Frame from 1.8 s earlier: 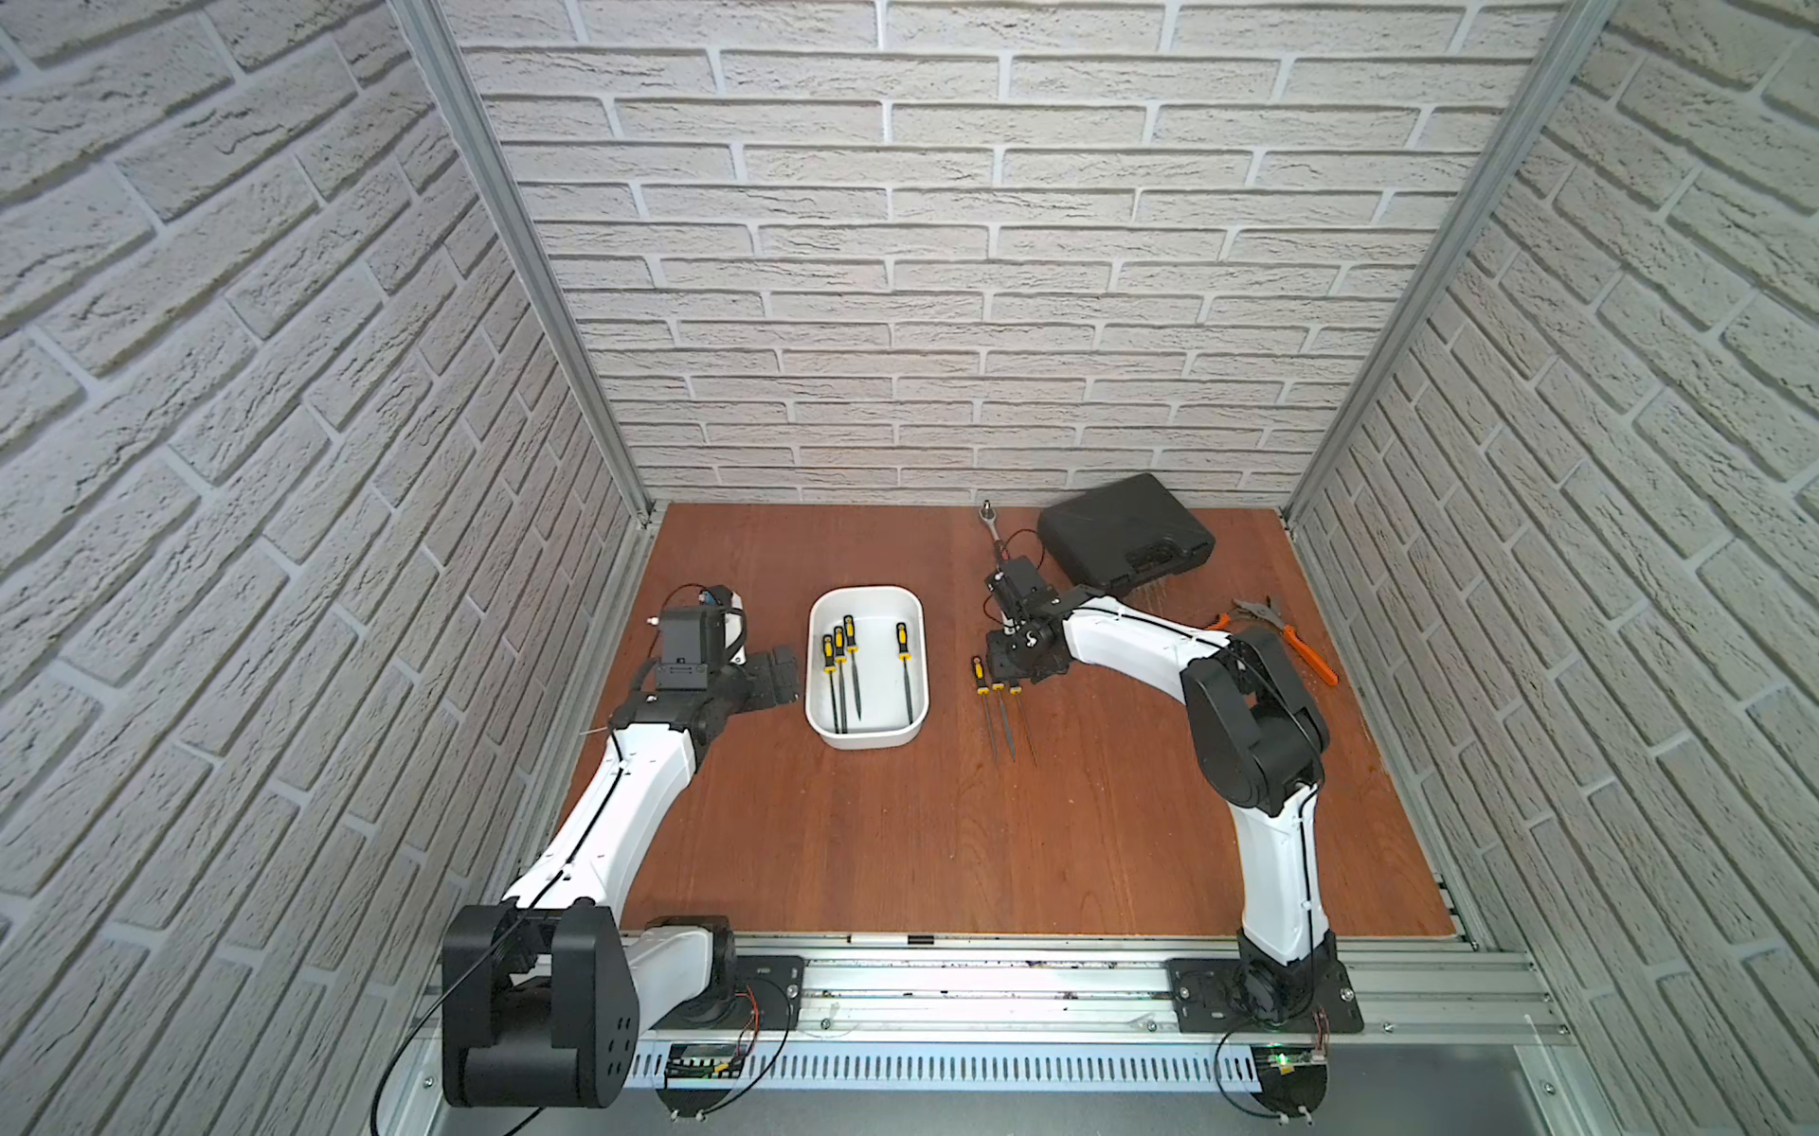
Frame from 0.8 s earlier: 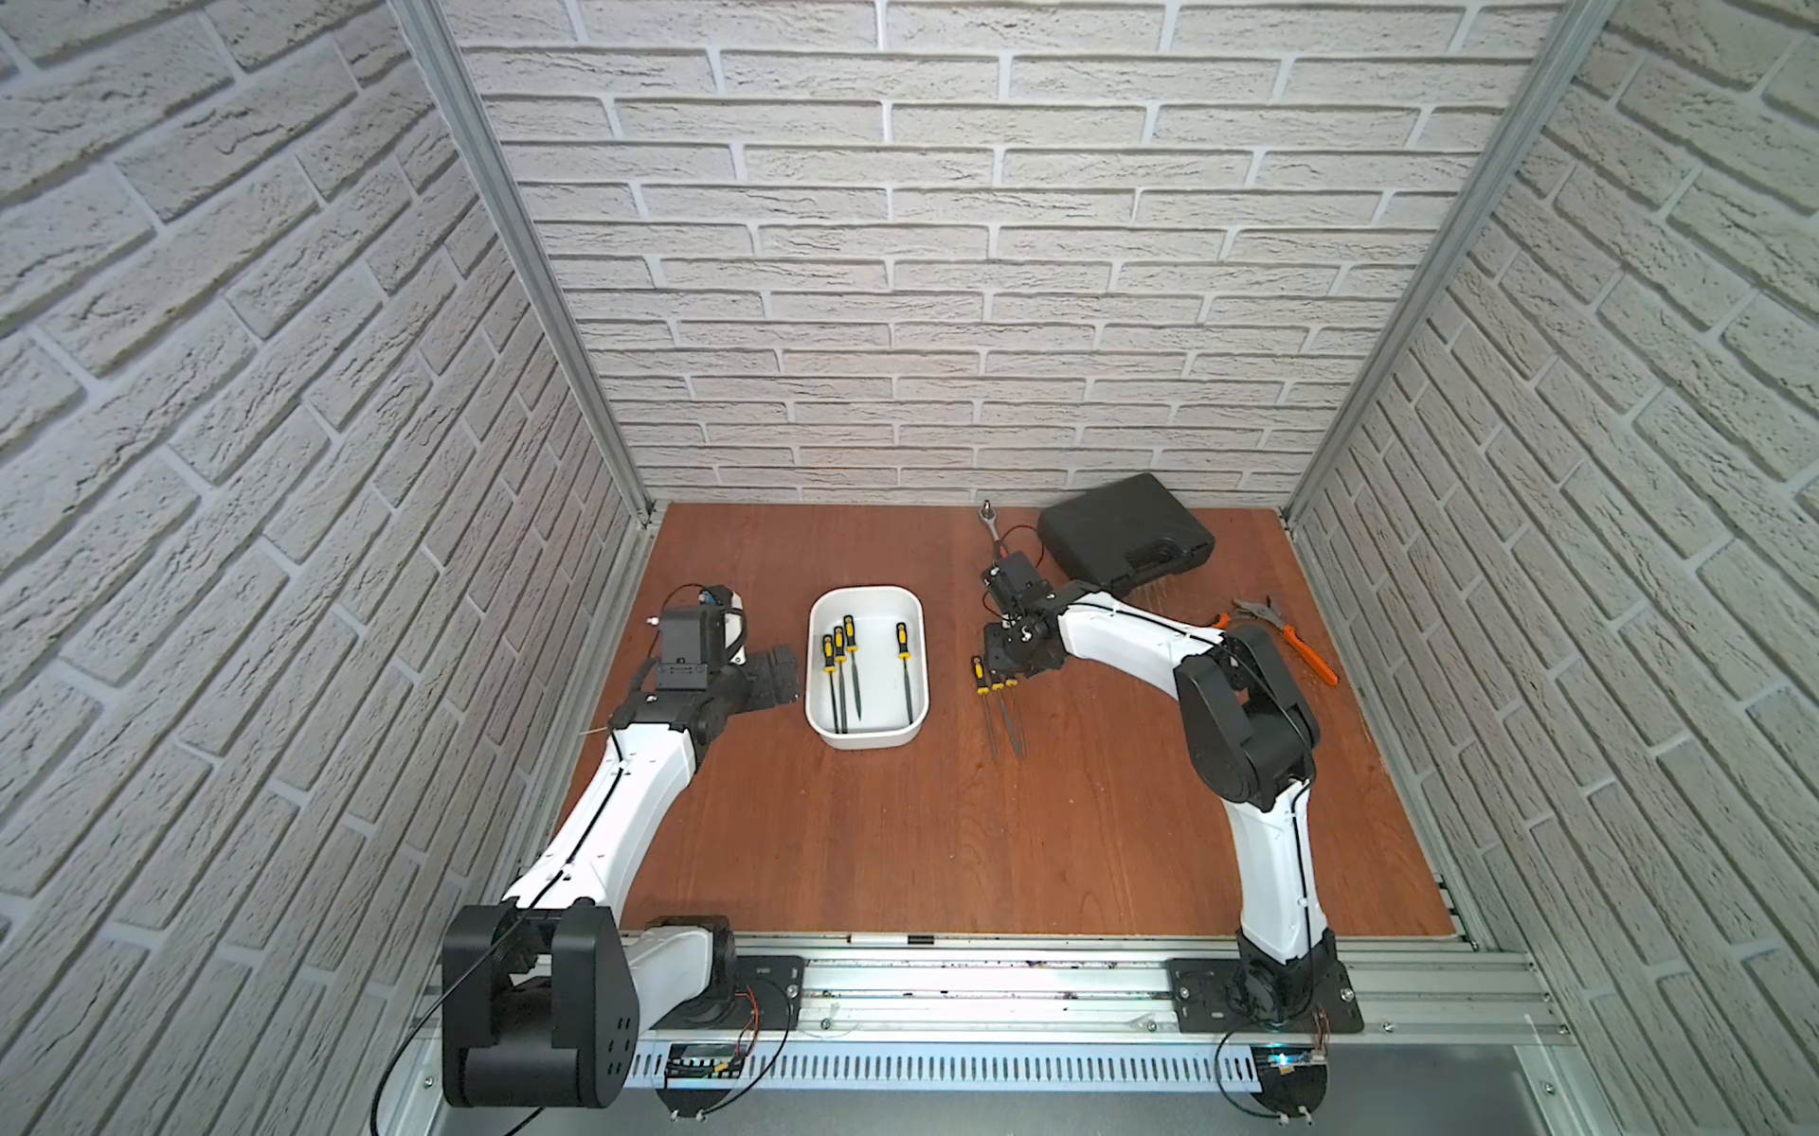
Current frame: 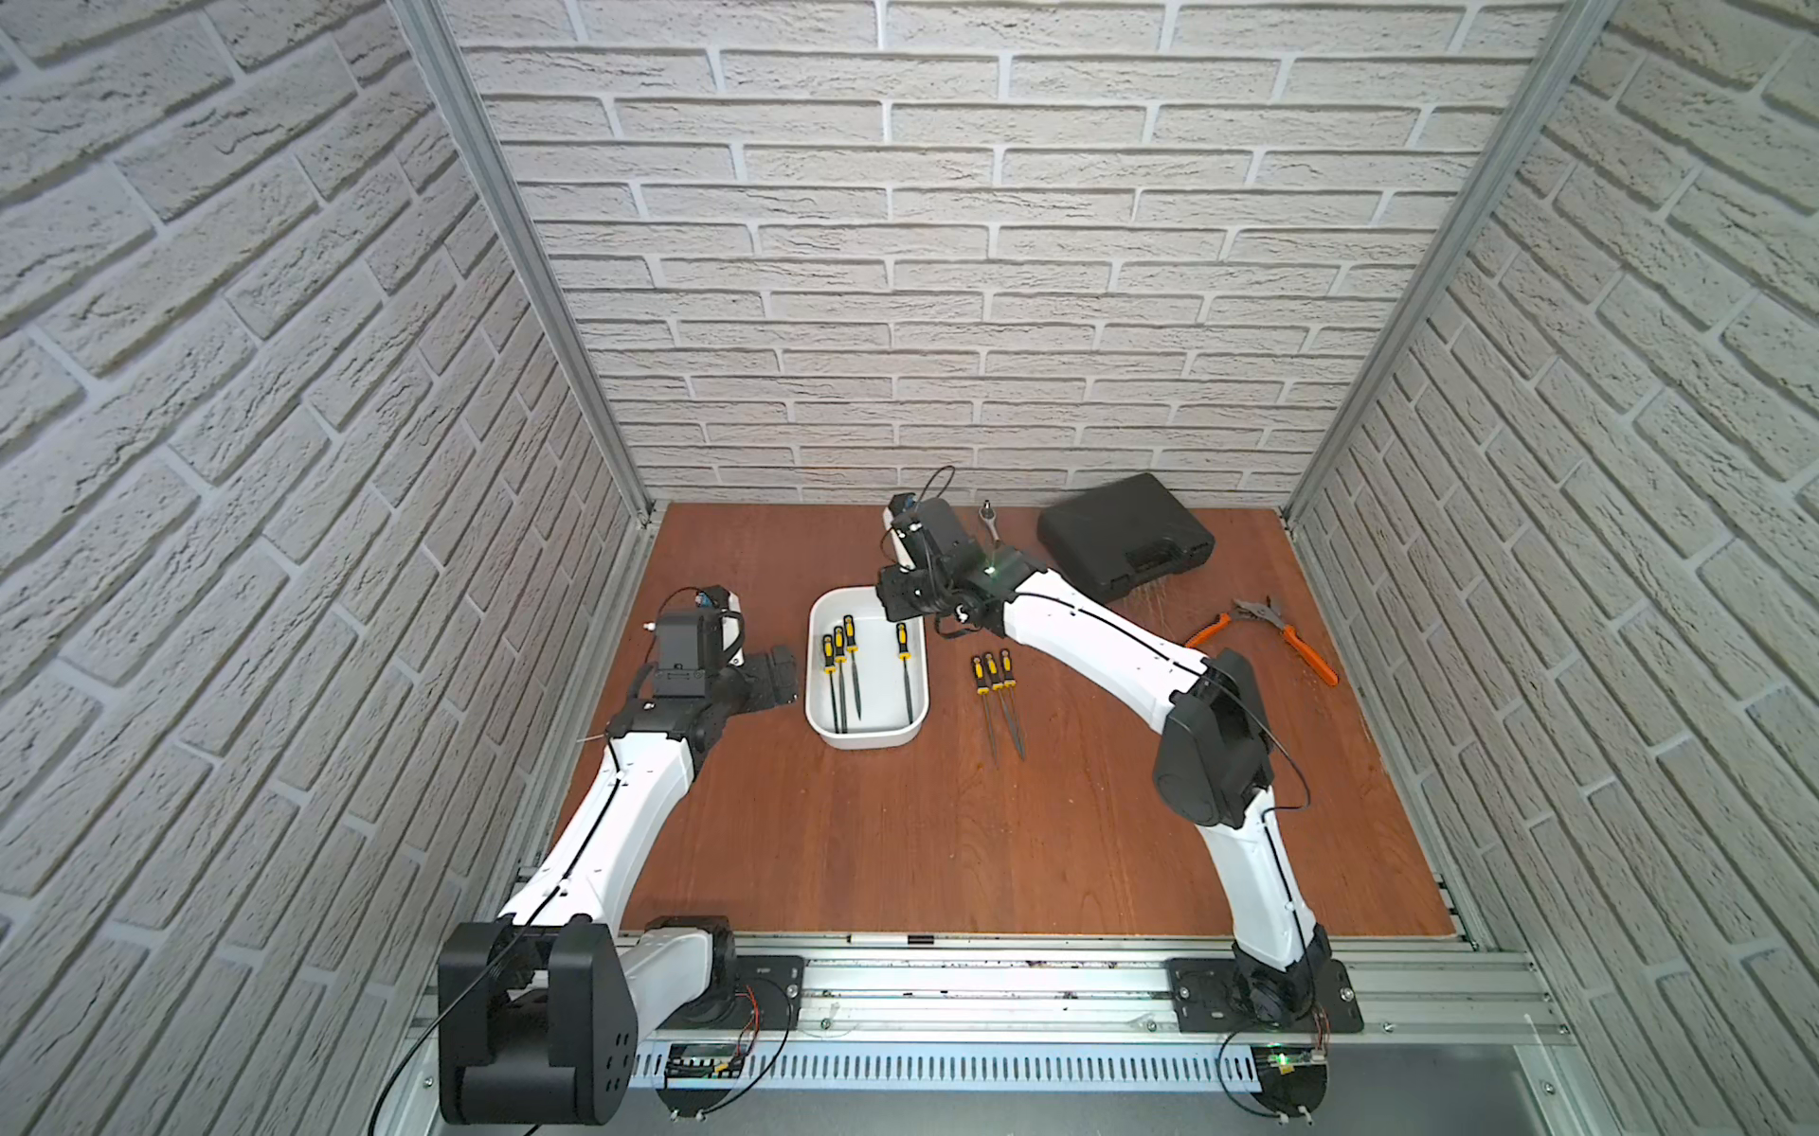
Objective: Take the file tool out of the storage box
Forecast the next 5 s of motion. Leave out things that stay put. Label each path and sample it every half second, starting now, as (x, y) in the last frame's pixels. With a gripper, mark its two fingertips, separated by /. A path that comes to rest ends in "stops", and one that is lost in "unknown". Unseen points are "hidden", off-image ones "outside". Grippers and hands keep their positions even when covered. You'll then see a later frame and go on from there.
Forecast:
file with yellow-black handle: (853, 665) (853, 665) (853, 665) (853, 665) (857, 667) (866, 670) (867, 653) (936, 608) (1004, 655) (1026, 693) (1024, 696)
robot's right gripper: (881, 590)/(905, 585) (839, 632)/(862, 627) (839, 636)/(862, 629) (842, 643)/(864, 636) (849, 648)/(869, 640) (854, 646)/(864, 643) (852, 636)/(862, 633) (921, 583)/(932, 581) (1032, 652)/(1043, 650) (1022, 669)/(1033, 668) (1020, 676)/(1030, 675)

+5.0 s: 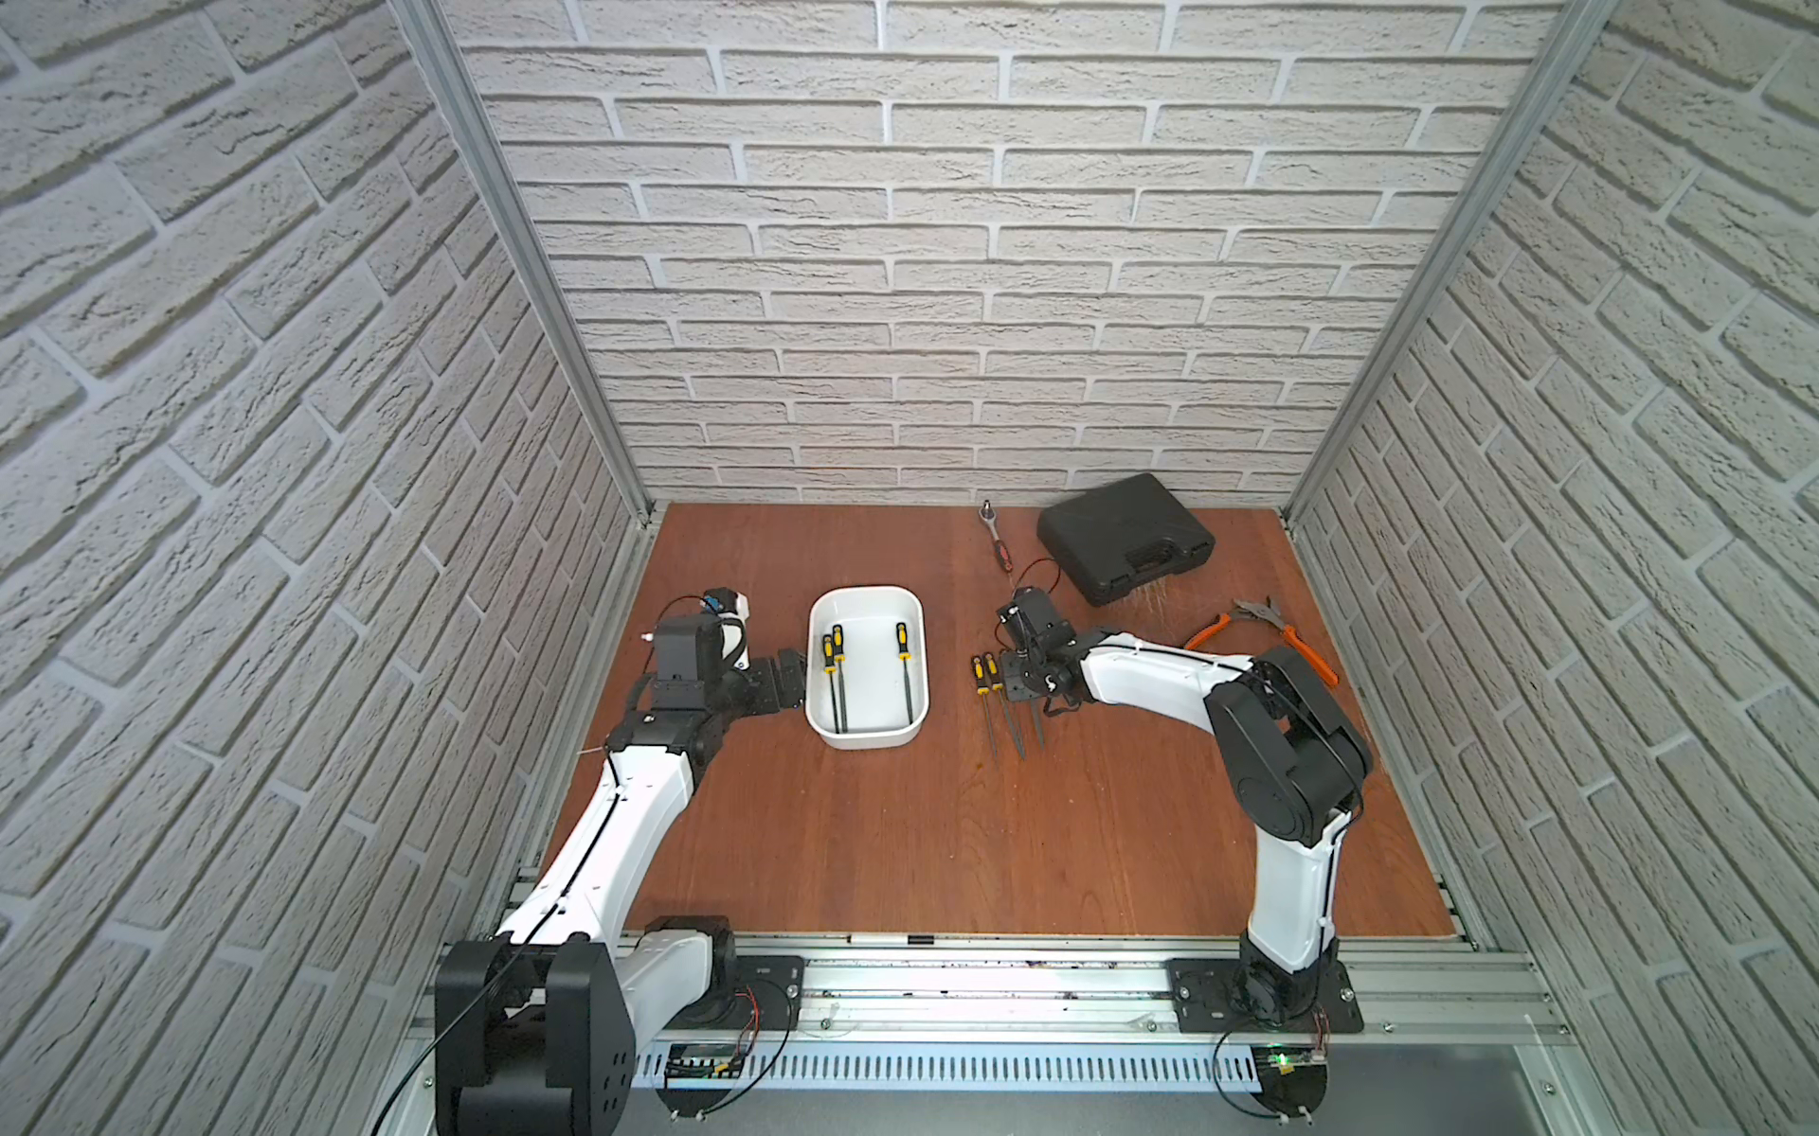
file with yellow-black handle: (841, 676) (841, 676) (841, 676) (841, 676) (841, 676) (841, 676) (841, 676) (846, 676) (854, 675) (870, 663) (912, 615)
robot's right gripper: (1020, 675)/(1030, 673) (1018, 678)/(1029, 676) (1009, 656)/(1031, 653) (867, 597)/(889, 591) (841, 648)/(863, 641) (832, 658)/(853, 651) (835, 657)/(855, 650) (842, 656)/(861, 648) (841, 655)/(855, 650) (847, 657)/(856, 653) (881, 598)/(890, 595)

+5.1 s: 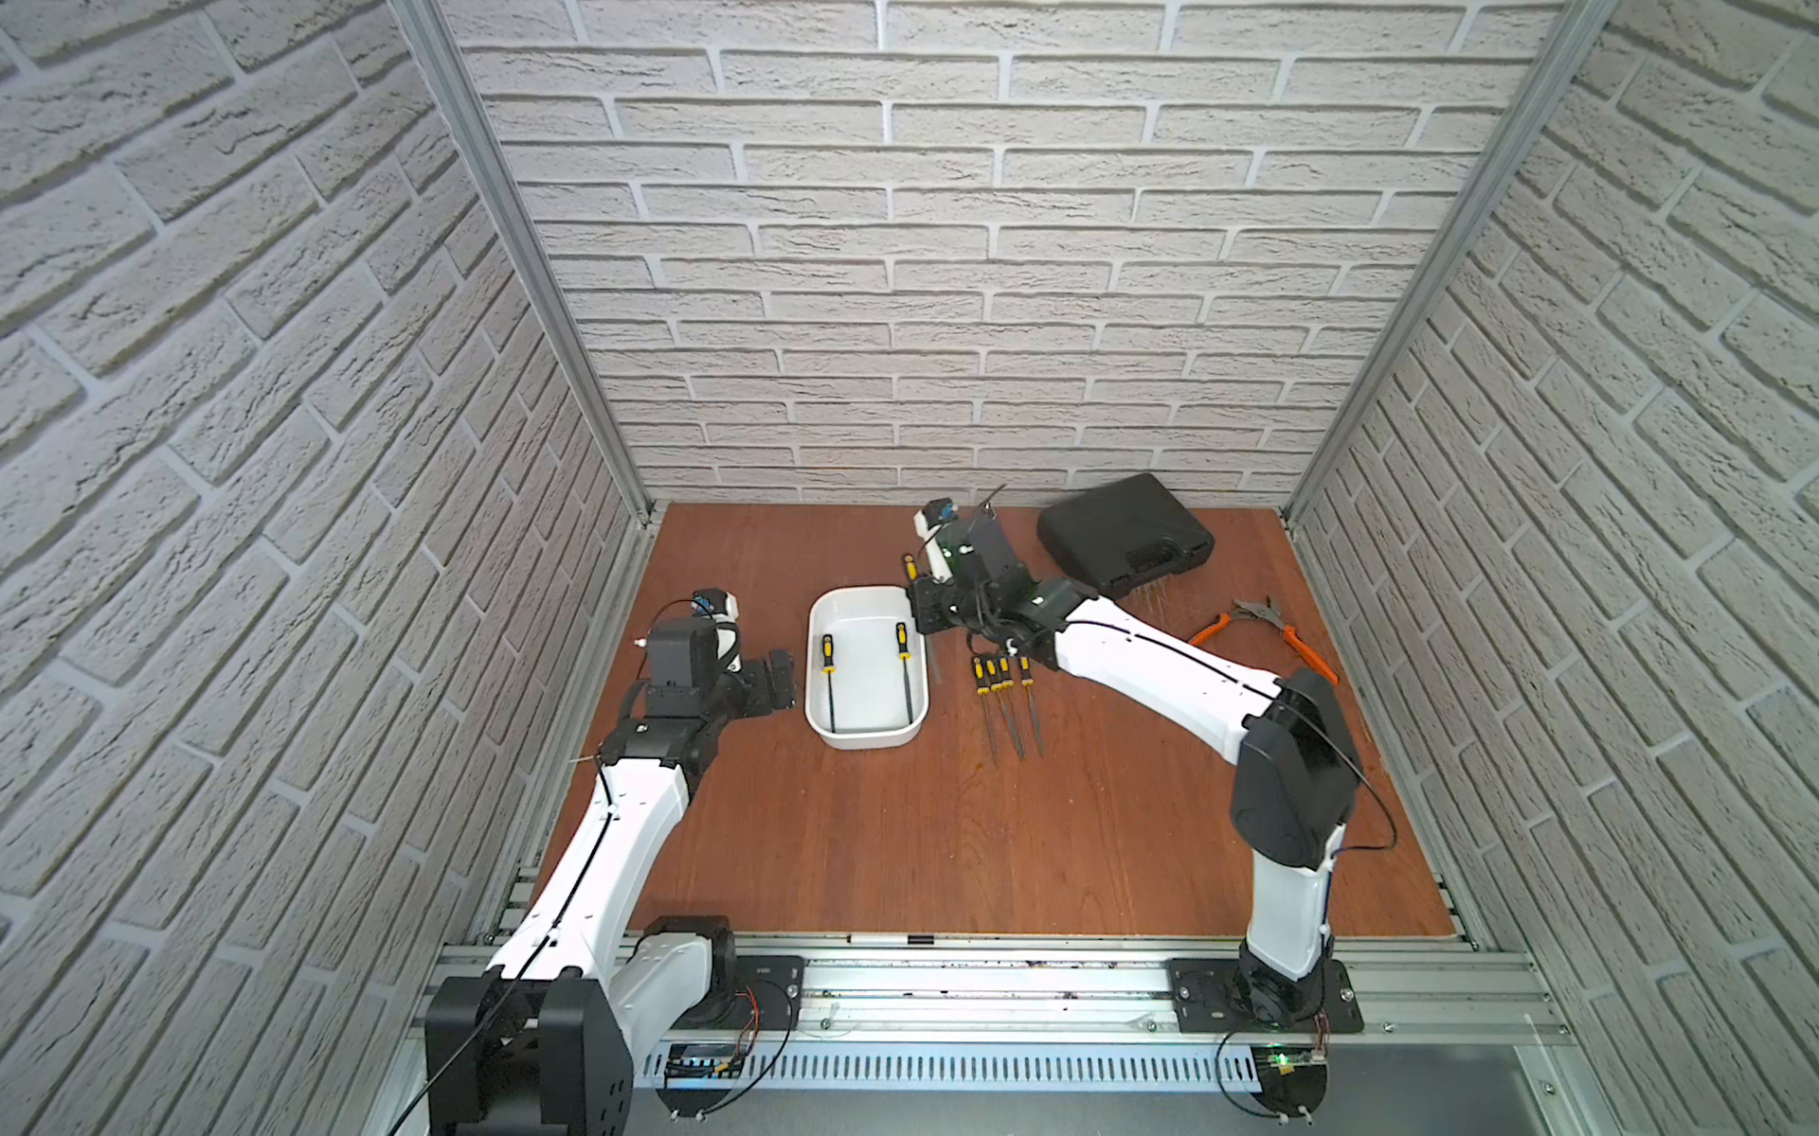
file with yellow-black handle: (921, 605) (1040, 652) (1051, 691) stops
robot's right gripper: (912, 590)/(921, 588) (1044, 658)/(1054, 656) (1040, 677)/(1049, 676) (1037, 677)/(1047, 676) (1036, 673)/(1047, 671) (1034, 672)/(1052, 669) (934, 598)/(956, 592) (842, 650)/(863, 643) (823, 650)/(843, 644) stops

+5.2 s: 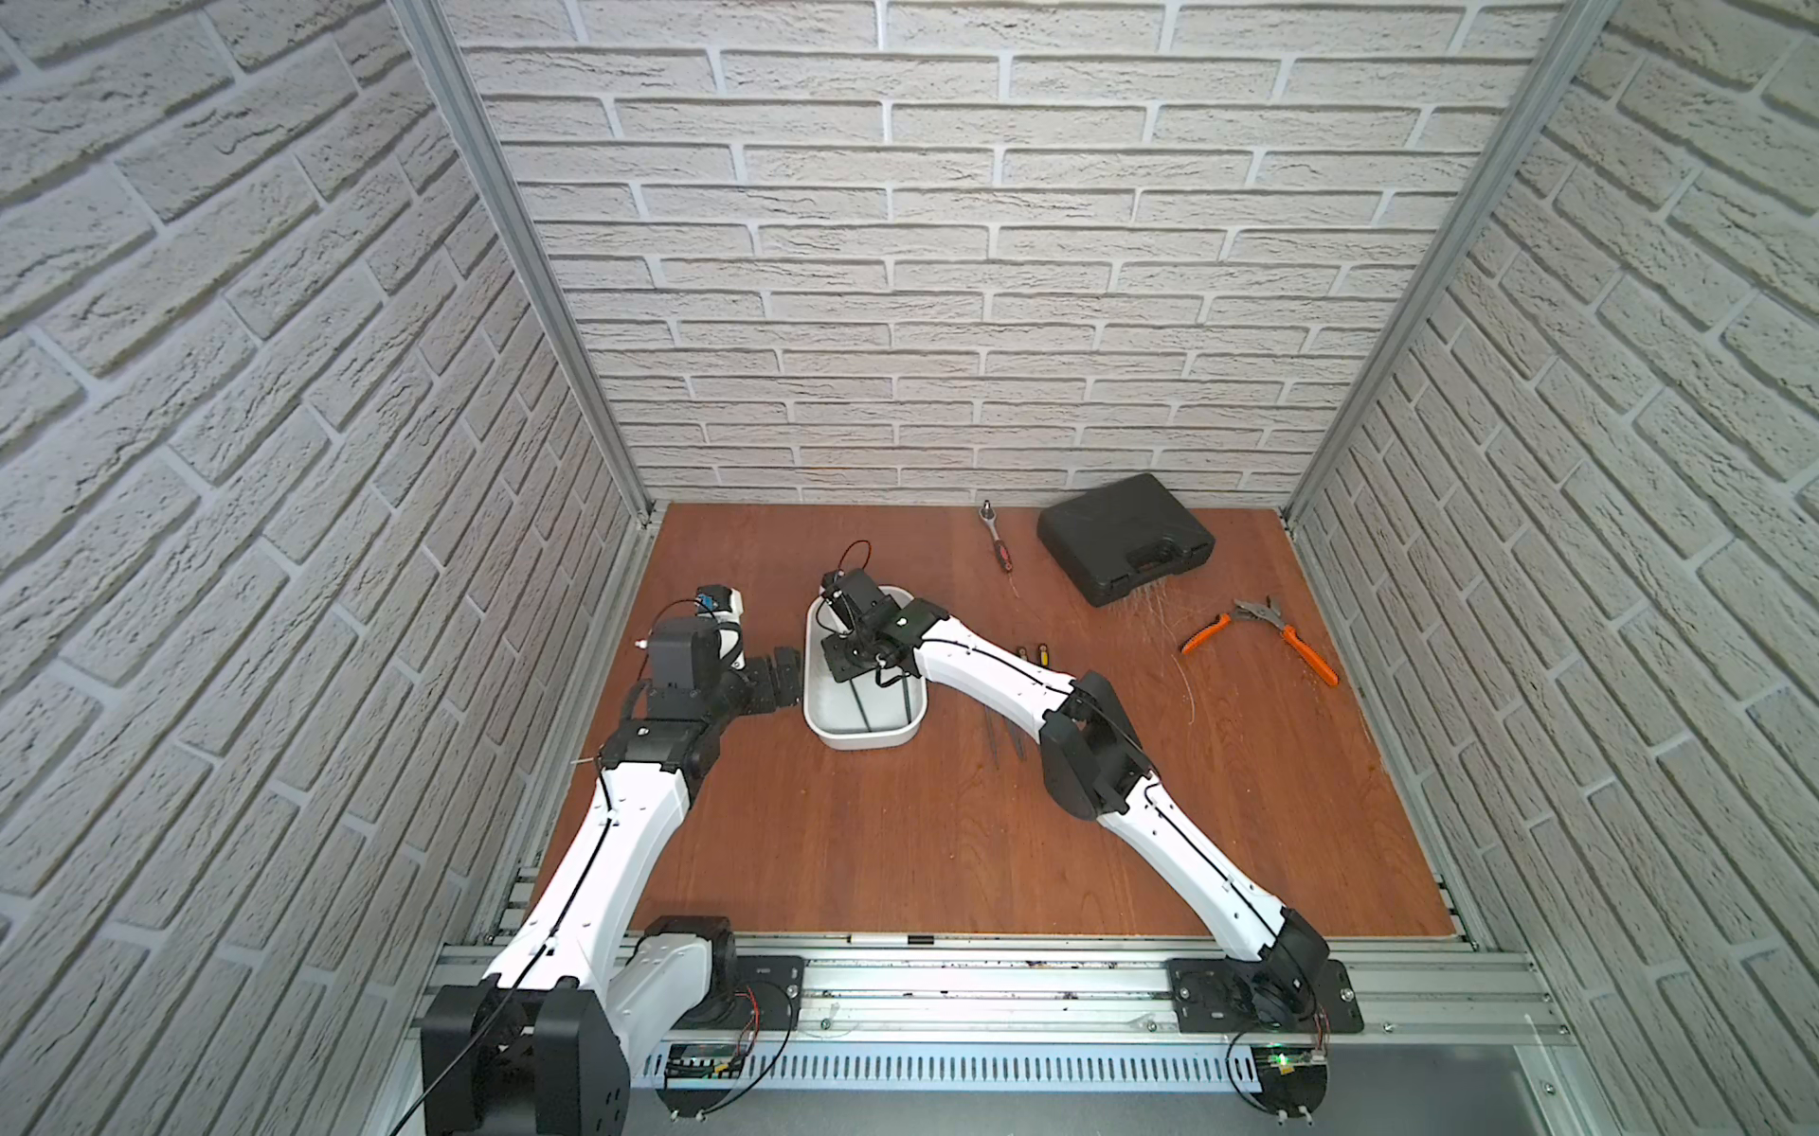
file with yellow-black handle: (850, 682) (858, 669) (888, 661) (1009, 672) (1060, 681) (1066, 690) stops
robot's right gripper: (833, 659)/(847, 653) (841, 656)/(847, 654) (857, 606)/(865, 605) (1026, 616)/(1034, 616) (1063, 661)/(1070, 661) (1059, 669)/(1066, 669) (1051, 666)/(1072, 666) (1038, 628)/(1060, 627) (854, 620)/(878, 609) (877, 653)/(900, 640) (909, 621)/(936, 610)

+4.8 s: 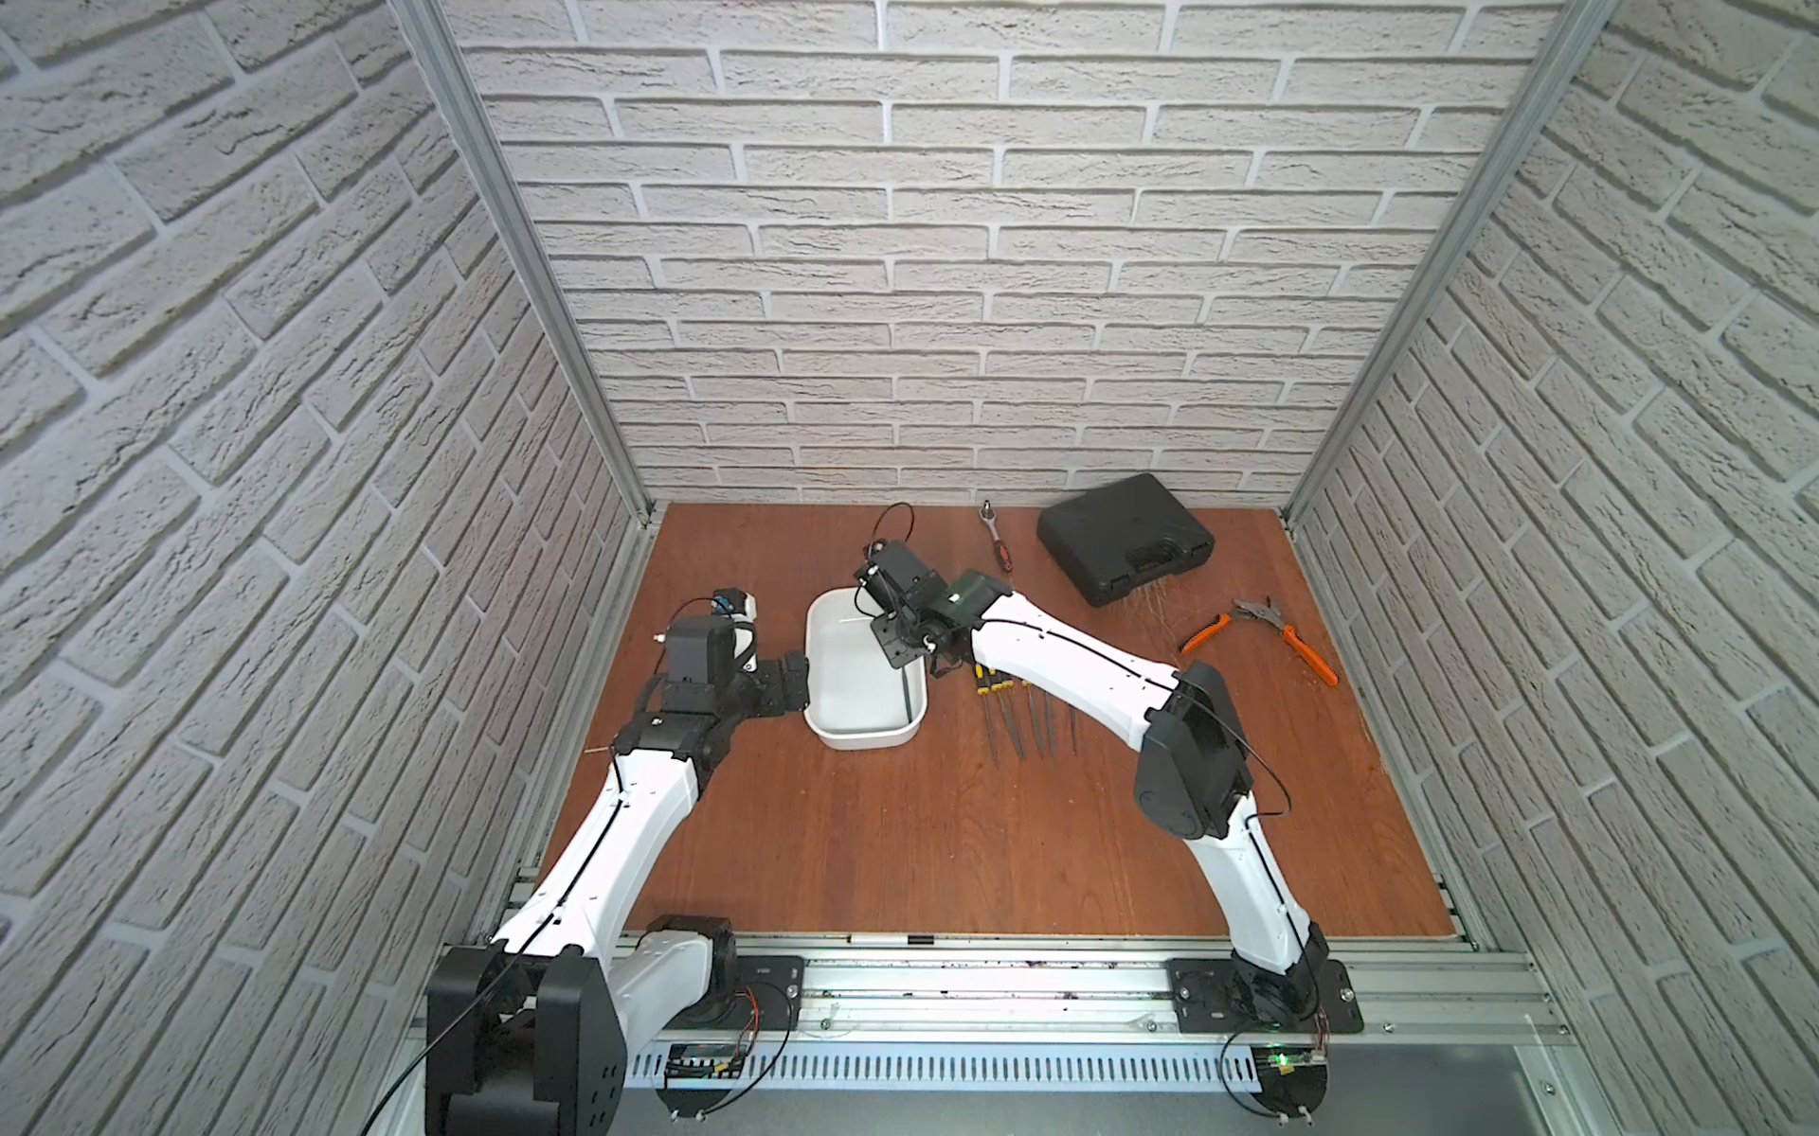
file with yellow-black handle: (904, 673) (904, 673) (899, 678) (892, 685) (890, 687) (890, 687) (890, 687) (889, 687) (910, 670) (1028, 613) (1094, 682)
robot's right gripper: (897, 632)/(923, 618) (916, 643)/(942, 634) (921, 652)/(923, 652) (920, 648)/(924, 647) (900, 640)/(925, 631) (839, 628)/(861, 617) (846, 677)/(868, 663) (851, 668)/(859, 663) (863, 635)/(872, 631) (1043, 599)/(1053, 599) (1088, 649)/(1098, 651)

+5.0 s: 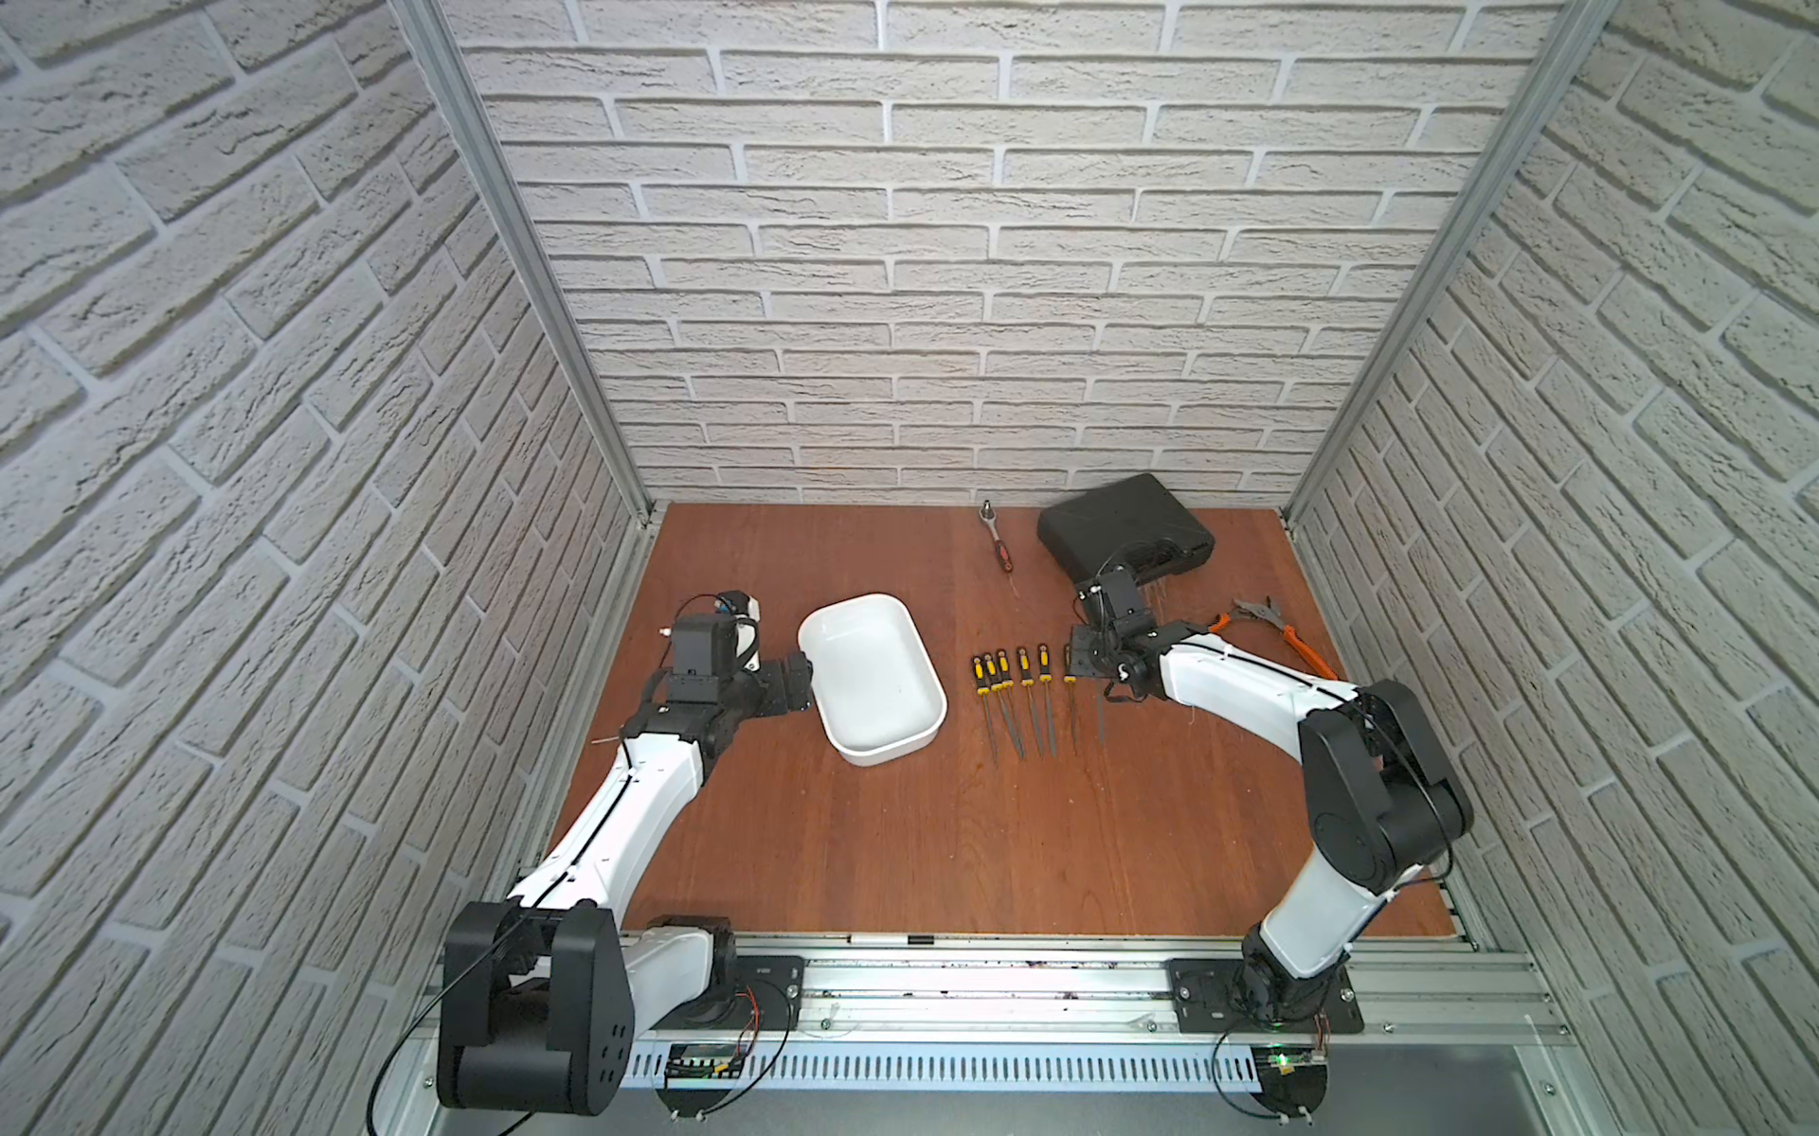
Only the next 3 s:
robot's left gripper: (748, 677)/(810, 663) (748, 677)/(810, 663) (748, 677)/(810, 663) (748, 677)/(810, 663) (731, 664)/(795, 648) (664, 671)/(734, 655) (680, 672)/(747, 661)
robot's right gripper: (1088, 649)/(1098, 651) (1078, 659)/(1088, 659) (1076, 665)/(1086, 665) (1072, 665)/(1089, 665) (1073, 627)/(1103, 627) (1149, 596)/(1212, 600) (1174, 659)/(1245, 664)

